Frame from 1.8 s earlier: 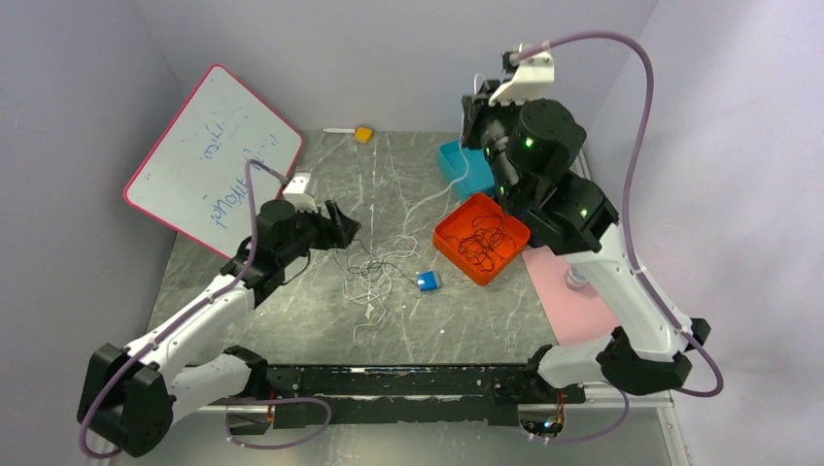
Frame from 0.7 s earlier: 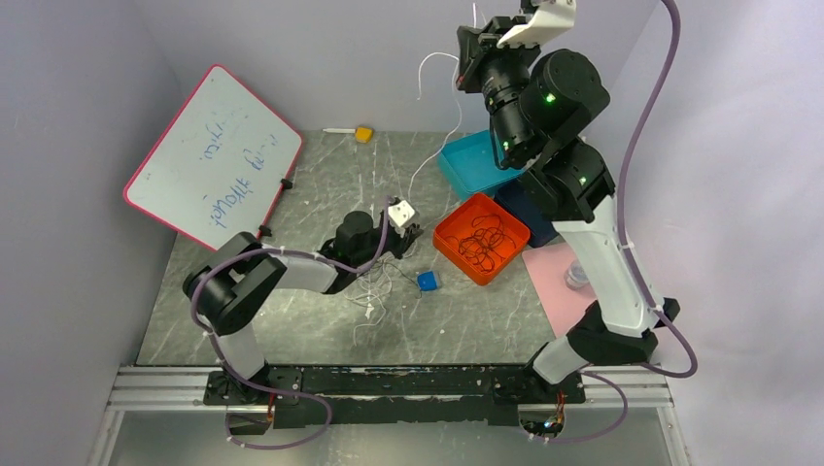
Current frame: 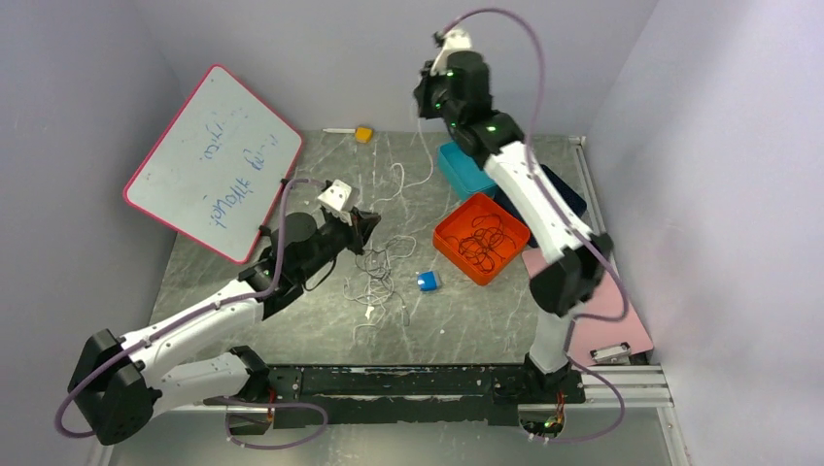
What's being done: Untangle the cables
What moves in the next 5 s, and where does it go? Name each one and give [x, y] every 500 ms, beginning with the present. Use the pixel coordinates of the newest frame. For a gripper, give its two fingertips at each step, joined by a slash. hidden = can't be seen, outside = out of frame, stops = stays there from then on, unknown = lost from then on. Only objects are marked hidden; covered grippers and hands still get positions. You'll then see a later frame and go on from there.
white cable: [399, 189] [383, 203] [383, 192] [375, 183] [363, 174] [354, 161] [349, 158] [336, 163] [329, 169] [328, 172] [338, 171]
thin black cable: [381, 275] [381, 278] [379, 277] [372, 276] [365, 276] [362, 305] stops
robot's left gripper: [380, 216]/[380, 216] [368, 230]/[368, 230] [361, 216]/[362, 216] [363, 207]/[363, 207] [362, 179]/[362, 179] [354, 131]/[354, 131] [351, 133]/[351, 133] [340, 139]/[341, 139] [324, 154]/[325, 154] [324, 165]/[324, 165] [325, 167]/[325, 167]
robot's right gripper: [417, 92]/[417, 92] [399, 145]/[418, 145] [433, 157]/[457, 153] [376, 236]/[394, 222] [358, 268]/[363, 264] [364, 307]/[367, 304] [377, 267]/[396, 253] [410, 197]/[436, 191] [382, 169]/[405, 169] [375, 182]/[392, 185] [379, 182]/[379, 182]

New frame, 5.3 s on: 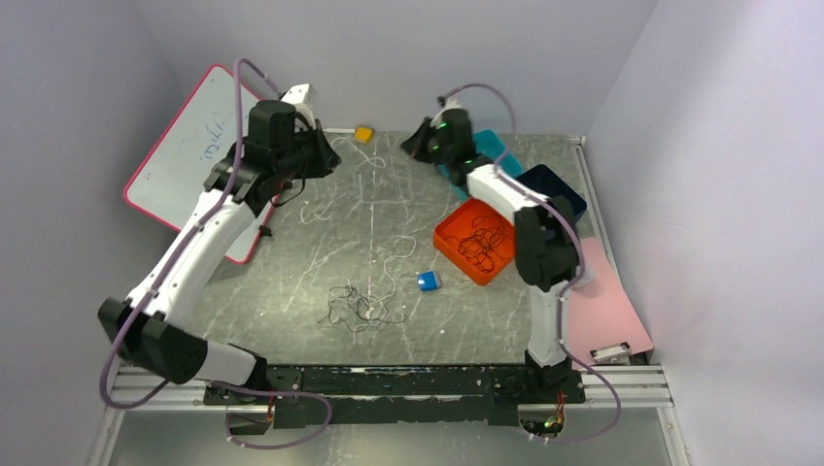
teal bin: [479, 163] [479, 163] [476, 166] [464, 175] [423, 191] [400, 200] stops
white cable: [350, 167] [408, 147] [410, 161] [395, 174] [369, 176] [359, 177] [369, 175] [383, 170] [397, 166] [402, 173] [402, 185]
robot's left gripper: [339, 159]/[340, 159] [385, 129]/[386, 129] [396, 149]/[396, 149] [380, 159]/[381, 159] [348, 164]/[349, 164] [338, 163]/[339, 163] [346, 145]/[346, 146] [370, 126]/[370, 126] [393, 131]/[393, 131] [402, 148]/[403, 148] [393, 170]/[394, 170]
robot's right gripper: [403, 147]/[403, 147] [474, 132]/[474, 132] [472, 166]/[472, 166] [440, 181]/[440, 181] [392, 211]/[392, 211] [385, 191]/[385, 191] [393, 182]/[400, 181] [443, 154]/[457, 156] [458, 183]/[472, 185] [467, 200]/[482, 201] [467, 205]/[481, 206]

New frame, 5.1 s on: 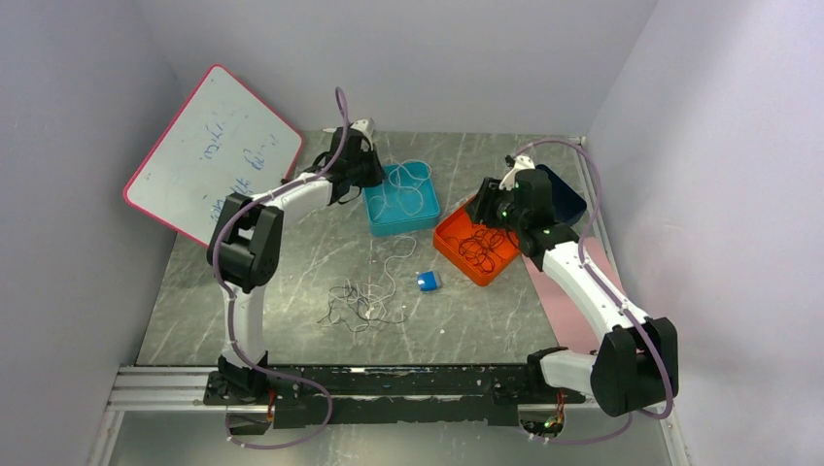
robot's left gripper: [386, 177]/[387, 177] [380, 186]/[380, 186] [399, 184]/[400, 185] [387, 193]/[401, 195] [370, 163]/[391, 165] [366, 241]/[384, 243] [376, 260]/[393, 264] [377, 257]/[394, 264] [383, 257]/[395, 263] [390, 259]/[390, 260] [391, 229]/[392, 230]
robot's right gripper: [466, 207]/[481, 208] [464, 208]/[479, 209] [464, 209]/[479, 211] [464, 212]/[479, 213] [465, 209]/[480, 211] [446, 220]/[462, 220] [445, 225]/[460, 225] [445, 225]/[460, 225] [445, 227]/[460, 227] [445, 228]/[461, 228] [436, 230]/[451, 230]

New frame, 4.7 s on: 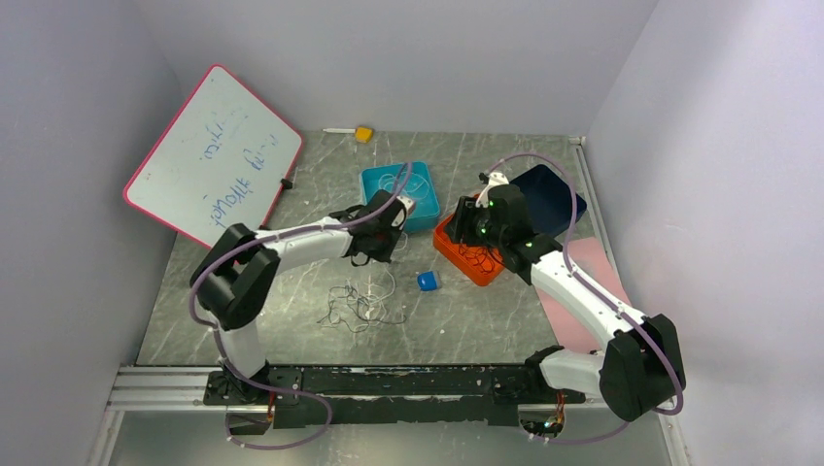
white cable: [386, 277] [380, 270] [378, 269] [380, 268] [382, 266] [387, 250] [405, 219] [428, 192] [451, 165] [483, 140] [535, 127]
thin white cable with tag: [368, 309] [368, 307] [368, 306] [368, 306] [368, 307] [368, 306] [367, 301] [368, 298] [369, 295] [372, 293] [376, 290]
robot's left gripper: [388, 256]/[389, 256] [389, 224]/[389, 225] [386, 223]/[387, 224] [362, 240]/[380, 244] [365, 268]/[378, 273] [365, 272]/[379, 276] [361, 288]/[373, 291] [368, 286]/[373, 288] stops
robot's right gripper: [444, 228]/[460, 228] [412, 240]/[427, 238] [381, 254]/[392, 252] [384, 246]/[384, 246] [381, 238]/[382, 238] [382, 232]/[382, 232] [428, 157]/[428, 157] [456, 104]/[456, 104] [497, 55]/[497, 55] [535, 39]/[535, 39] [604, 30]/[604, 30]

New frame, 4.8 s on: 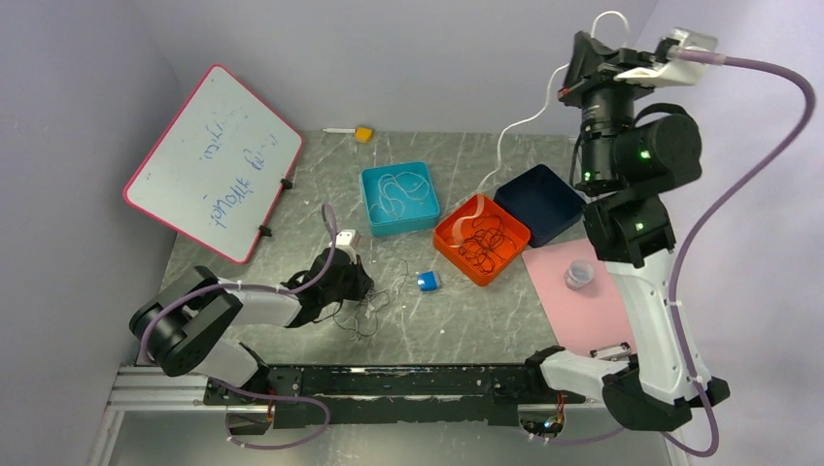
white cable: [518, 126] [570, 129] [436, 134] [415, 162] [405, 177] [400, 190] stops
robot's left gripper: [371, 283]/[372, 283] [368, 284]/[369, 284] [348, 275]/[359, 276] [335, 270]/[350, 270] [333, 273]/[348, 273] [334, 272]/[348, 272] [335, 274]/[348, 274] [333, 277]/[348, 277] [336, 277]/[352, 276] [345, 276]/[365, 278] [352, 282]/[366, 283]
robot's right gripper: [584, 32]/[584, 32] [582, 33]/[582, 33] [482, 44]/[482, 44] [416, 111]/[416, 111] [406, 131]/[406, 131] [384, 187]/[384, 187] [392, 200]/[392, 199] [389, 180]/[402, 178] [405, 169]/[420, 166] [401, 240]/[415, 235] [403, 254]/[417, 250]

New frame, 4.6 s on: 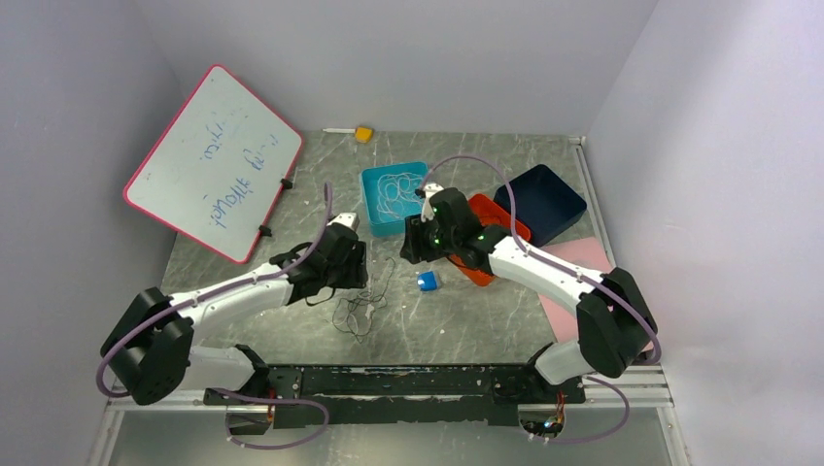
thin black cable: [358, 312] [359, 301] [361, 291] [362, 280] [363, 276] [364, 273] [364, 272] [364, 272] [369, 270] stops
thin white cable with tag: [375, 290] [372, 274] [370, 258] [368, 245] [367, 256] [365, 267] [364, 270] [364, 270] [366, 265] [366, 258] [365, 255]
robot's left gripper: [347, 275]/[367, 277] [357, 285]/[360, 286] [355, 257]/[356, 257] [352, 219]/[352, 219] [349, 202]/[349, 202] [344, 249]/[358, 251] [340, 256]/[354, 256] [336, 256]/[350, 256] [333, 255]/[351, 255] [327, 234]/[351, 241] [338, 220]/[368, 244]
robot's right gripper: [402, 253]/[416, 248] [402, 253]/[416, 249] [398, 247]/[412, 244] [374, 233]/[389, 226] [377, 220]/[392, 211] [399, 234]/[419, 229] [379, 276]/[396, 272] [369, 270]/[373, 268] [375, 241]/[375, 241] [371, 209]/[371, 209] [364, 200]/[365, 200]

